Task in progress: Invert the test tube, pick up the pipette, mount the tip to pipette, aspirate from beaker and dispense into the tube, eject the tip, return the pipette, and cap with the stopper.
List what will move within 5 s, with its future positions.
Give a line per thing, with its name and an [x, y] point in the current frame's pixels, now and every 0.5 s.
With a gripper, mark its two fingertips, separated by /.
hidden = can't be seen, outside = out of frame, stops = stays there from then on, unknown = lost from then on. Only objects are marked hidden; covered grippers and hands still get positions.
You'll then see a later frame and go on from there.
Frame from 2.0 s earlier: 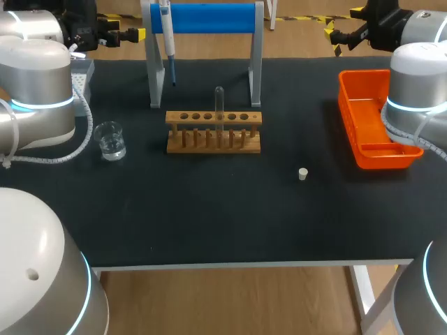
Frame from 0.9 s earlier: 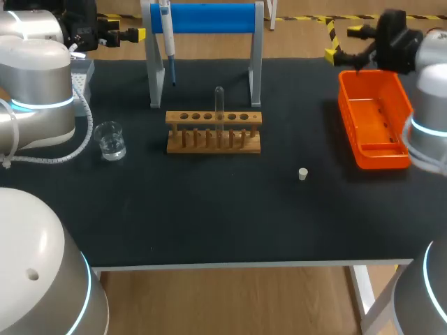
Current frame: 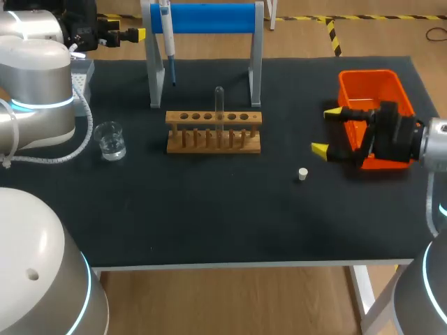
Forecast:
robot's left gripper: [121, 24]/[143, 31] [121, 24]/[143, 31] [121, 24]/[143, 31] [138, 51]/[160, 61] [160, 89]/[182, 105] [163, 98]/[186, 115] stops
robot's right gripper: [311, 143]/[321, 115] [289, 154]/[301, 127] [280, 152]/[293, 125] [281, 152]/[293, 125] [281, 152]/[293, 125] [281, 152]/[293, 125] [280, 151]/[292, 124] [260, 136]/[266, 109] [246, 124]/[246, 98] [231, 115]/[228, 92] [222, 115]/[217, 92]

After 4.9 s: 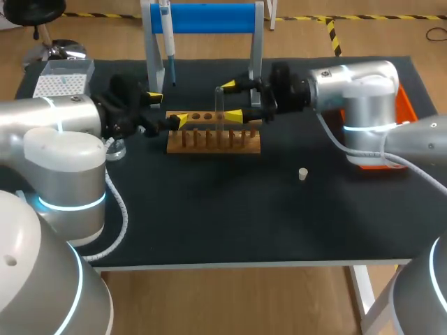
clear glass test tube: [219, 114] [219, 114] [219, 114] [219, 114] [219, 114] [219, 113] [218, 111] [218, 109] [218, 106] [218, 102] [218, 98]
robot's right gripper: [223, 115]/[219, 92] [216, 115]/[212, 91] [213, 116]/[210, 93] [211, 111]/[209, 99] [210, 107]/[209, 101] [210, 105]/[210, 100] [208, 102]/[208, 97] [209, 99]/[209, 94] [210, 95]/[210, 90] [209, 91]/[209, 86] [208, 83]/[208, 78]

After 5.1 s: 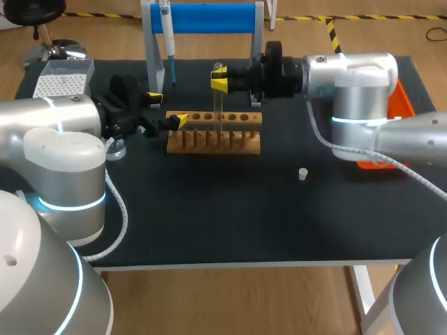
clear glass test tube: [218, 97] [225, 94] [234, 93] [235, 93] [238, 92] [240, 94] [244, 96] [247, 99] [250, 102] stops
robot's right gripper: [209, 82]/[209, 77] [214, 77]/[214, 72] [223, 75]/[224, 70] [223, 74]/[224, 69] [226, 64]/[226, 64] [228, 65]/[228, 69] [231, 70]/[231, 77] [232, 77]/[232, 84] [234, 78]/[234, 84] stops

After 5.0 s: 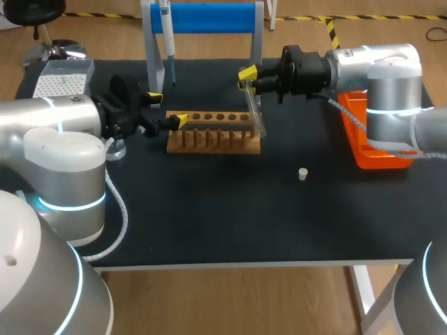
robot's left gripper: [163, 98]/[185, 115] [167, 90]/[188, 112] [169, 90]/[185, 123] [180, 86]/[190, 123] [190, 90]/[194, 123] [212, 101]/[212, 130] [239, 109]/[235, 137] [255, 100]/[250, 127] [263, 99]/[258, 123] [266, 104]/[262, 123] [266, 109]/[264, 117]

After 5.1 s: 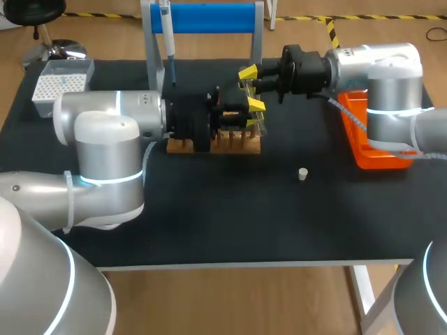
clear glass test tube: [252, 102] [250, 100] [250, 100] [250, 100] [250, 100] [250, 100] [250, 100] [250, 100] [250, 100] [242, 97] [231, 92]
robot's left gripper: [265, 110]/[264, 116] [263, 109]/[261, 115] [263, 109]/[261, 115] [263, 109]/[261, 115] [263, 109]/[261, 115] [263, 109]/[261, 115] [263, 109]/[261, 115] [263, 109]/[261, 115] [263, 109]/[261, 115] [255, 103]/[254, 111] [238, 85]/[239, 94]
robot's right gripper: [237, 77]/[236, 84] [237, 69]/[236, 92] [238, 65]/[236, 95] [267, 67]/[261, 90] [282, 86]/[280, 96] [276, 107]/[283, 102] [269, 125]/[280, 112] [265, 134]/[277, 116] stops

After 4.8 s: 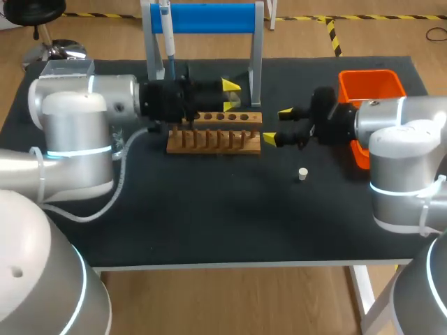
clear glass test tube: [230, 92] [231, 91] [228, 87] [224, 81] [224, 81] [224, 80] stops
robot's left gripper: [241, 91]/[241, 99] [239, 81]/[240, 90] [239, 79]/[240, 87] [232, 63]/[233, 70] [231, 65]/[233, 71] [231, 63]/[233, 68] [230, 60]/[231, 66] stops
robot's right gripper: [262, 136]/[275, 117] [262, 136]/[275, 117] [262, 136]/[275, 117] [262, 136]/[275, 117] [262, 136]/[275, 117] [262, 136]/[275, 117] [262, 136]/[275, 117] [262, 136]/[276, 117] [263, 136]/[276, 117] [257, 147]/[270, 124] [247, 150]/[263, 127]

